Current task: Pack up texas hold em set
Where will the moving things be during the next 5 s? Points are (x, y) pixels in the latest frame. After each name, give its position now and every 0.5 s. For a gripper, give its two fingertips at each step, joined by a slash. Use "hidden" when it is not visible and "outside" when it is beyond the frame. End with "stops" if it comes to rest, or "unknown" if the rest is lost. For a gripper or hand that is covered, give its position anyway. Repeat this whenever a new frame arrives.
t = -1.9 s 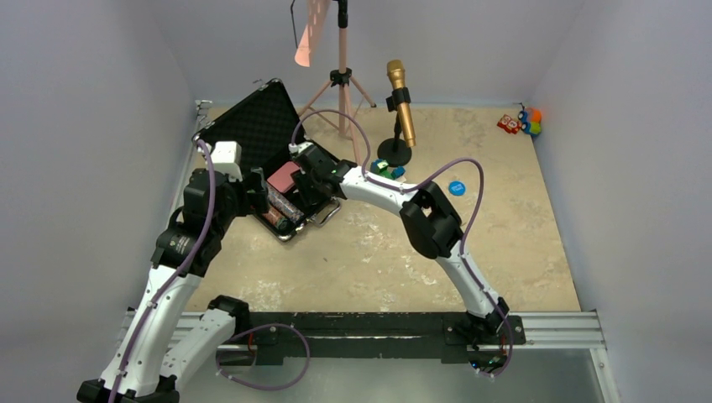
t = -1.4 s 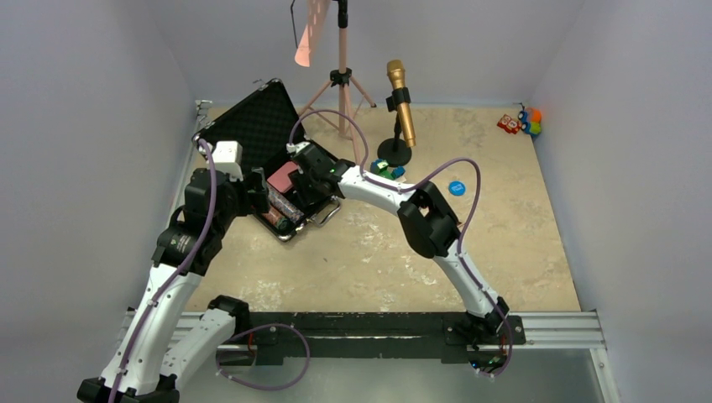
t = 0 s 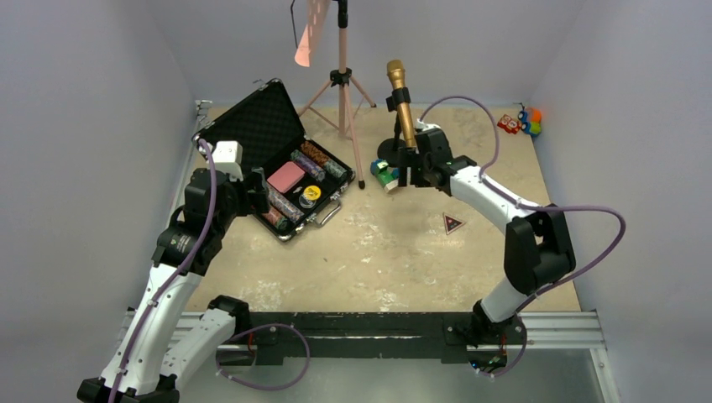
blue round button: hidden hidden hidden (457, 188) (457, 188) (456, 190) (439, 196) (413, 203) hidden hidden (313, 195)
robot's right gripper: (401, 180)/(427, 179) (441, 185)/(466, 190) (444, 184)/(467, 189) (445, 185)/(466, 189) (447, 186)/(465, 190) (449, 188)/(463, 190) (441, 191)/(455, 193) (381, 195)/(395, 192) (314, 188)/(327, 182) (304, 192)/(317, 186) (306, 195)/(319, 189)

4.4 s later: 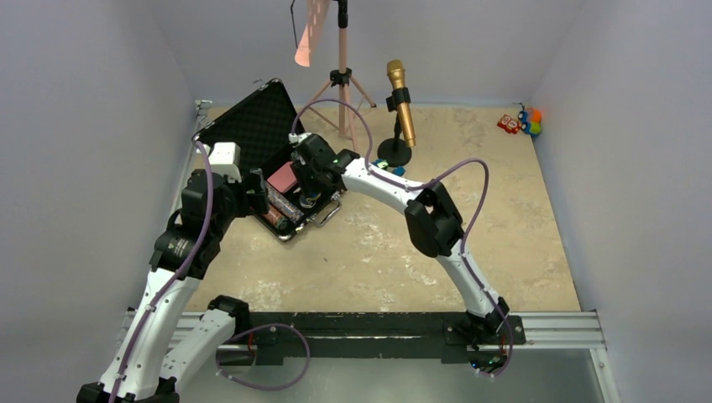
robot's right gripper: (306, 192)/(318, 186) (306, 195)/(319, 189) (305, 197)/(321, 188) (305, 197)/(325, 185) (344, 194)/(369, 182) (429, 207)/(458, 206) (439, 216)/(469, 218) (440, 219)/(468, 222) (439, 220)/(465, 223) (442, 221)/(462, 223) (438, 219)/(458, 220)

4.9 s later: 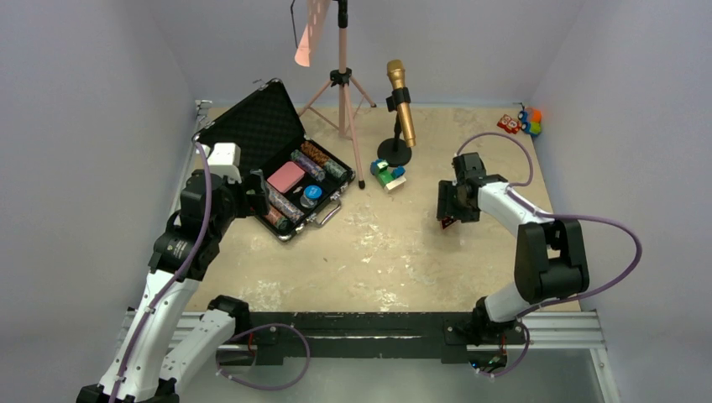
black and red triangular button: (447, 222) (391, 212) hidden (291, 179) stops
robot's left gripper: (231, 188)/(267, 189) (231, 188)/(267, 189) (230, 189)/(266, 189) (230, 189)/(266, 189) (230, 189)/(266, 189) (230, 189)/(266, 189) (230, 189)/(266, 189) (231, 189)/(267, 189) (225, 184)/(261, 182) (209, 147)/(245, 142) (195, 130)/(228, 122)
robot's right gripper: (440, 219)/(459, 220) (384, 208)/(404, 205) (308, 186)/(326, 180) (288, 178)/(305, 174) (281, 173)/(298, 171) (282, 171)/(299, 170) (280, 172)/(300, 170) (277, 173)/(299, 170) (283, 167)/(305, 160) (343, 158)/(365, 152) (359, 161)/(382, 152)

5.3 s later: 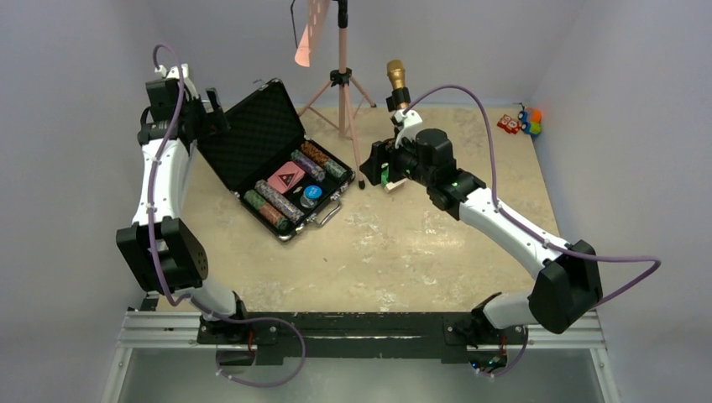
black poker case: (276, 161) (276, 161) (278, 163) (292, 180) (296, 186) stops
robot's left gripper: (195, 129)/(226, 121) (203, 125)/(233, 120) (211, 127)/(240, 123) (248, 147)/(272, 146) (239, 157)/(267, 159) (278, 169)/(298, 171) (300, 187)/(308, 187) (307, 189)/(312, 189) stops
robot's right gripper: (361, 167)/(384, 157) (361, 168)/(384, 158) (362, 169)/(385, 159) (362, 170)/(385, 161) (368, 168)/(392, 159) (364, 171)/(379, 167) (352, 179)/(354, 178) (346, 178)/(348, 178) (348, 183)/(349, 183) (348, 190)/(349, 190) (350, 195)/(351, 195)

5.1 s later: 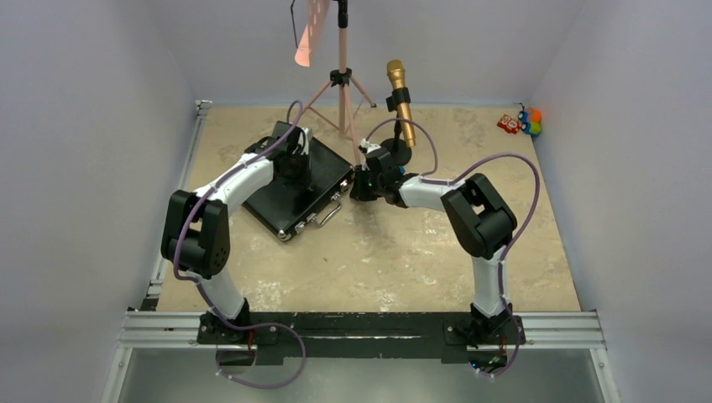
robot's left gripper: (307, 189)/(312, 189) (287, 179)/(301, 180) (285, 211)/(291, 211) (282, 219)/(285, 220) (282, 219)/(285, 219) (282, 219)/(285, 219) (282, 219)/(285, 219) (282, 220)/(284, 220) (282, 220)/(284, 220) (279, 211)/(282, 211) (279, 211)/(282, 211)
robot's right gripper: (350, 195)/(352, 195) (342, 184)/(346, 183) (313, 201)/(317, 200) (306, 214)/(309, 213) (299, 221)/(302, 220) (294, 226)/(297, 225) (298, 230)/(300, 229) (301, 232)/(303, 231) (304, 239)/(306, 238) (306, 238)/(308, 237) (302, 234)/(304, 233)

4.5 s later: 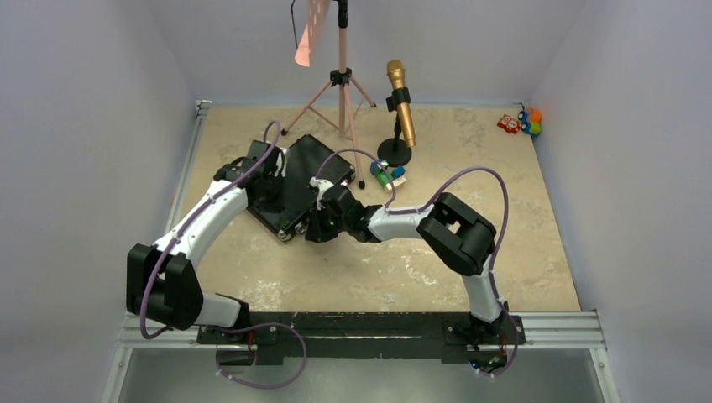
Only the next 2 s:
robot's left gripper: (279, 211)/(282, 211) (279, 211)/(282, 211) (272, 206)/(282, 207) (246, 198)/(280, 198) (223, 190)/(259, 186)
robot's right gripper: (306, 238)/(308, 236) (302, 234)/(304, 233) (303, 236)/(310, 233) (350, 199)/(367, 196) (441, 162)/(462, 165)

